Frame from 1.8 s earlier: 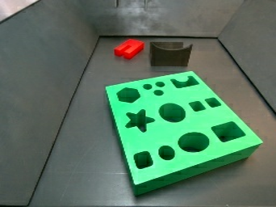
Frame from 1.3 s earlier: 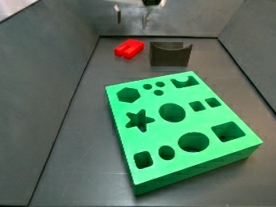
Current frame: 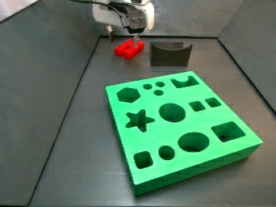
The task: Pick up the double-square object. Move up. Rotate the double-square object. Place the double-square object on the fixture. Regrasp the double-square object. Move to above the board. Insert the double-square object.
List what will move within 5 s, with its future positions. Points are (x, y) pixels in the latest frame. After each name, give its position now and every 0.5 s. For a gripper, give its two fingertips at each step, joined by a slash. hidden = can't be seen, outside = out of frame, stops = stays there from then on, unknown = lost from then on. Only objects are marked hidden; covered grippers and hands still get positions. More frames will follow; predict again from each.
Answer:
red double-square block: (129, 48) (129, 48) (129, 48) (127, 48) (128, 47) (130, 44) (129, 32) (125, 20) (127, 21) stops
gripper: (135, 47)/(114, 43) (138, 53)/(118, 48) (135, 55)/(115, 50) (130, 54)/(121, 52) (131, 52)/(122, 50) (133, 49)/(124, 47) (132, 37)/(123, 36) (130, 26)/(120, 25) (128, 27)/(121, 24) (127, 28)/(122, 24) (125, 28)/(124, 24)

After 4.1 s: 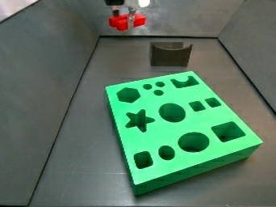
red double-square block: (127, 22) (128, 22) (129, 22) (128, 23) (129, 24) (127, 25) (125, 26) (122, 26) (122, 37) (123, 50) (123, 53)
gripper: (128, 27)/(121, 24) (126, 28)/(123, 24) (125, 28)/(124, 24) (123, 28)/(126, 24) (121, 28)/(128, 24) (120, 27)/(129, 24) (119, 27)/(130, 25) (119, 26)/(130, 25) (119, 36)/(130, 36) (120, 50)/(130, 49) (114, 50)/(137, 48)

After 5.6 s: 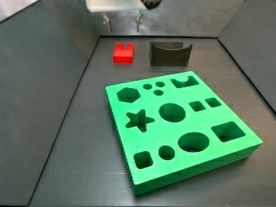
gripper: (113, 33)/(137, 32) (112, 27)/(136, 24) (113, 30)/(135, 24) (116, 32)/(132, 23) (120, 32)/(128, 22) (124, 32)/(124, 22) (129, 32)/(120, 23) (133, 31)/(116, 24) (135, 29)/(114, 25) (136, 27)/(112, 27) (136, 30)/(112, 31)

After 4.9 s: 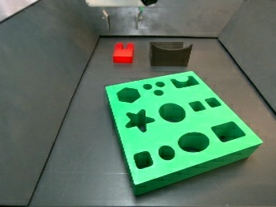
red double-square block: (123, 53) (123, 53) (123, 53) (122, 45) (122, 33) (121, 17) hidden hidden hidden hidden (169, 0)
gripper: (136, 28)/(112, 29) (136, 42)/(112, 42) (136, 53)/(113, 53) (130, 47)/(120, 47) (130, 36)/(120, 36) (130, 20)/(119, 20) (130, 1)/(118, 1) outside outside outside (173, 2)/(160, 2)

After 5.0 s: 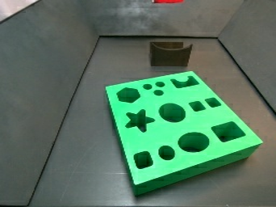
red double-square block: (169, 0) (173, 0) (172, 12) (172, 29) (171, 41) (171, 47) (171, 49) stops
gripper: (173, 2)/(160, 2) (179, 3)/(167, 3) (177, 16)/(165, 16) (175, 38)/(164, 38) (175, 50)/(165, 50) (183, 48)/(159, 48) (187, 31)/(161, 31) (192, 15)/(164, 15) (198, 2)/outside (197, 2)/outside (196, 1)/outside

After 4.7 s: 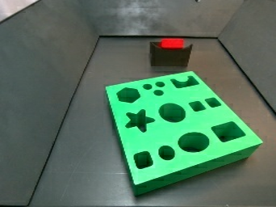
red double-square block: (171, 49) (171, 49) (171, 49) (171, 49) (171, 49) (171, 49) (171, 49) (171, 49) (173, 32) (176, 13) (177, 2)
gripper: (196, 2)/outside outside outside outside outside (185, 21)/(158, 20) (182, 39)/(157, 39) (175, 48)/(164, 48) (179, 35)/(167, 35) (182, 17)/(169, 16) outside

